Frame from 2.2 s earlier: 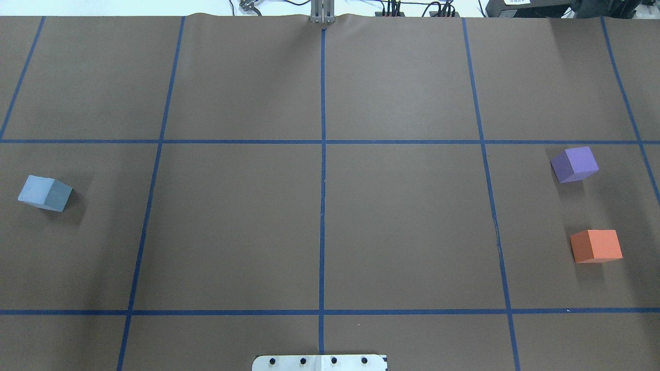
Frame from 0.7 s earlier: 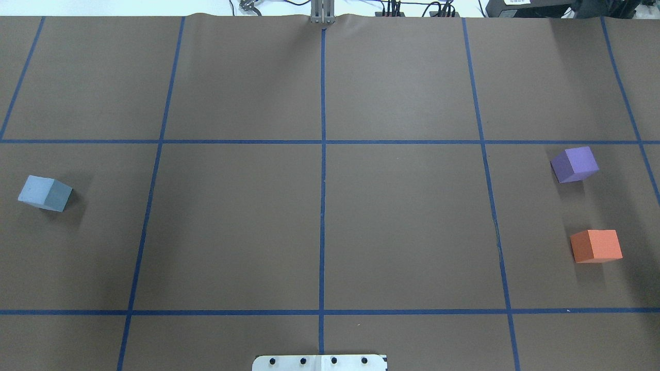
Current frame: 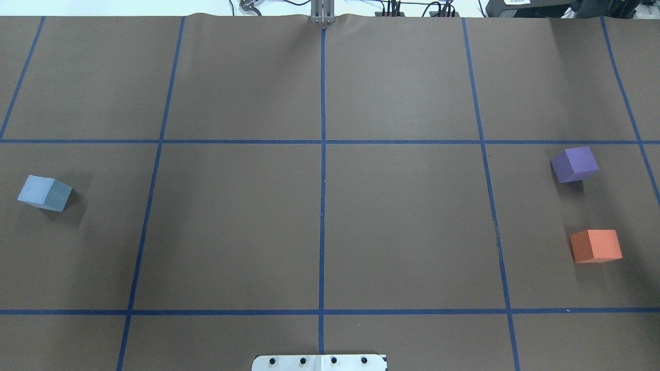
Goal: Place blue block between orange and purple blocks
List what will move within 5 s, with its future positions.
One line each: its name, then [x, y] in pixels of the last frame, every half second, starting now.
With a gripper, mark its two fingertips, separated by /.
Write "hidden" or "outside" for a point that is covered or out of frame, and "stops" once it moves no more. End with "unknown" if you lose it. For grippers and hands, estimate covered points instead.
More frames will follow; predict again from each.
light blue block: [45, 193] [46, 193] [47, 193] [48, 194] [51, 195] [63, 188] [108, 167] [230, 172] [305, 189] [311, 195] [311, 195]
robot's left gripper: outside outside/[15, 178] [0, 183]/[37, 194] [15, 189]/[51, 201] [31, 186]/[64, 197] [50, 181]/[72, 189] [97, 155]/[120, 161] [221, 164]/[246, 165] [298, 185]/[322, 185] [296, 196]/[331, 197] [292, 165]/[332, 165]

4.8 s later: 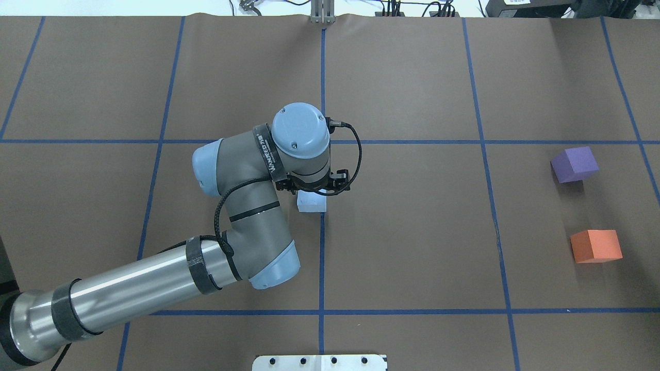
light blue block: [311, 195] [311, 195] [311, 195] [311, 195] [311, 195] [311, 195] [311, 195] [312, 195] [336, 176] [418, 141] [524, 138]
robot's left gripper: [296, 188]/[334, 189] [264, 135]/[306, 135] [153, 117]/[196, 118] [48, 119]/[92, 127] outside outside outside outside outside outside outside
robot's right gripper: outside [657, 113]/outside [548, 99]/[589, 94] [414, 121]/[456, 121] [333, 148]/[375, 150] [296, 183]/[336, 184] [295, 193]/[333, 194] [299, 193]/[331, 193] [315, 173]/[340, 173] [403, 129]/[431, 127] [501, 133]/[529, 130]

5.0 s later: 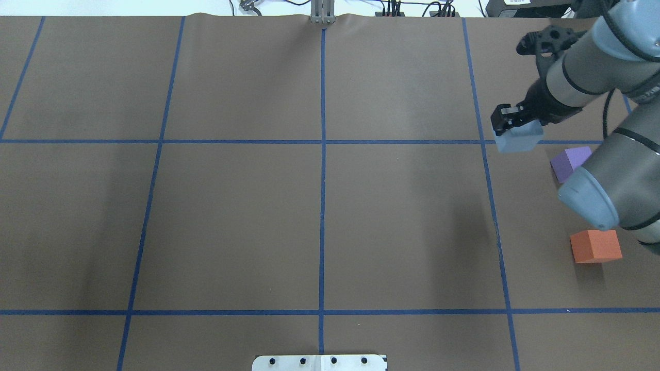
light blue block: [519, 135] [573, 172] [598, 192] [599, 195] [591, 197] [587, 200] [588, 205] stops
robot's right gripper: [494, 130]/[522, 127] [553, 167]/[580, 164] [579, 190]/[605, 188] [579, 192]/[604, 190] [570, 193]/[595, 190] [568, 198]/[592, 195] [573, 203]/[600, 199] [570, 201]/[605, 196] [595, 177]/[632, 173] outside outside

